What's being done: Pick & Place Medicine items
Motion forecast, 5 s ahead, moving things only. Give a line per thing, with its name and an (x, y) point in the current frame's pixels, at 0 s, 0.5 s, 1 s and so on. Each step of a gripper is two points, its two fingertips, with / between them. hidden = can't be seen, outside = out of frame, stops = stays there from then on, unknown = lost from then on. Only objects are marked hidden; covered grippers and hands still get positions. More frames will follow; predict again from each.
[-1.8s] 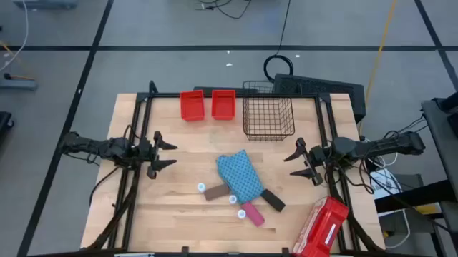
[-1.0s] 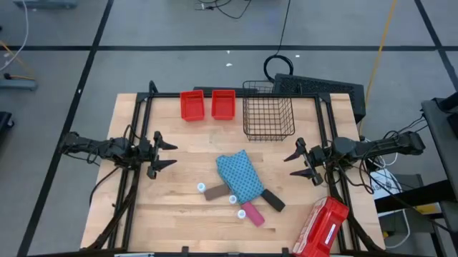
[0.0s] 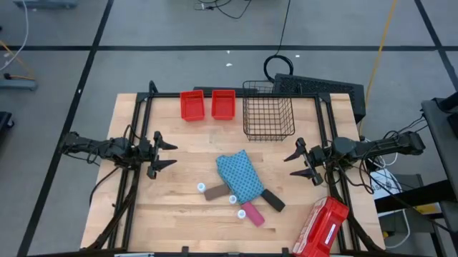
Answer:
robot's left gripper: (179, 149)/(177, 161) (179, 149)/(177, 161) (179, 149)/(177, 161) (179, 149)/(177, 161) (178, 149)/(177, 161) (174, 143)/(172, 157) (183, 154)/(182, 167) (187, 177)/(183, 189) (198, 181)/(195, 193) (202, 189)/(198, 202) (202, 186)/(197, 199)

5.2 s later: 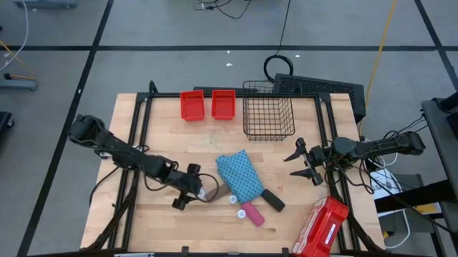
small white medicine bottle: (200, 193) (201, 194) (201, 193) (201, 171) (200, 143) hidden hidden hidden hidden hidden hidden
robot's left gripper: (202, 187)/(198, 199) (204, 188)/(199, 200) (203, 191)/(200, 197) (205, 173)/(203, 180) (189, 105)/(193, 111) (184, 89)/(189, 92) (185, 95)/(190, 97) (187, 96)/(192, 99) (183, 95)/(190, 99) (179, 86)/(187, 89) (193, 92)/(198, 97)

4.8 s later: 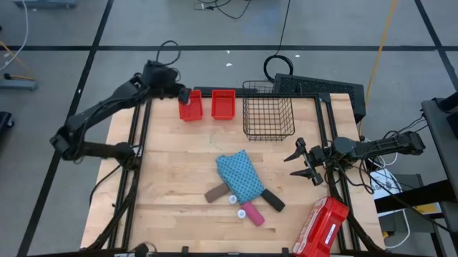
blue patterned pouch: (240, 176) (240, 176) (240, 176) (240, 176) (241, 176) (238, 169) (233, 158) (230, 154) stops
brown bandage roll: (217, 192) (217, 192) (217, 192) (217, 192) (217, 192) (217, 192) (216, 192) (217, 192) (217, 191) (218, 191) (222, 152)
robot's left gripper: (185, 86)/(192, 90) (205, 113)/(206, 120) (213, 156)/(210, 166) (228, 169)/(226, 179) (240, 172)/(238, 182) (230, 148)/(232, 157) (219, 144)/(221, 154) (214, 186)/(213, 196) (214, 185)/(217, 196) (215, 188)/(217, 194) (217, 146)/(219, 150)

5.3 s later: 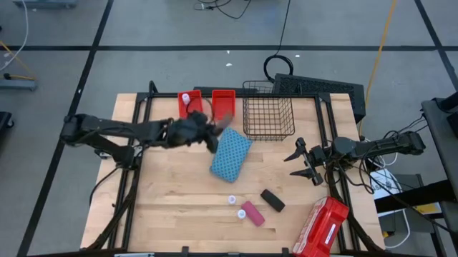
brown bandage roll: (223, 124) (223, 97) (225, 99) (225, 100) (225, 101) (223, 104) stops
robot's left gripper: (221, 125)/(223, 127) (221, 98)/(224, 99) (225, 101)/(228, 101) (226, 102)/(229, 102) (225, 102)/(232, 101) (224, 102)/(232, 100) (234, 95)/(240, 99) (238, 130)/(235, 139) (227, 166)/(224, 176) (222, 178)/(217, 190) (229, 190)/(225, 202)

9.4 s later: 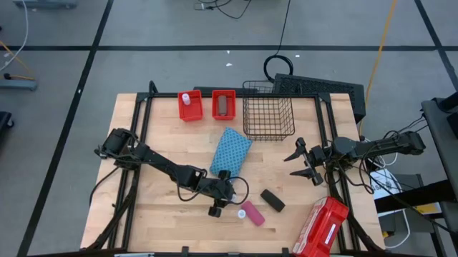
small white medicine bottle: (233, 198) (233, 198) (233, 198) (233, 198) (233, 197) (233, 195) (223, 159) (205, 117) hidden hidden hidden
robot's left gripper: (236, 194)/(234, 203) (236, 194)/(234, 203) (236, 194)/(234, 203) (236, 194)/(234, 203) (236, 192)/(234, 200) (237, 192)/(236, 199) (229, 158)/(230, 166) (206, 111)/(211, 117) (191, 86)/(197, 89) (191, 90)/(197, 92) (193, 91)/(198, 93)

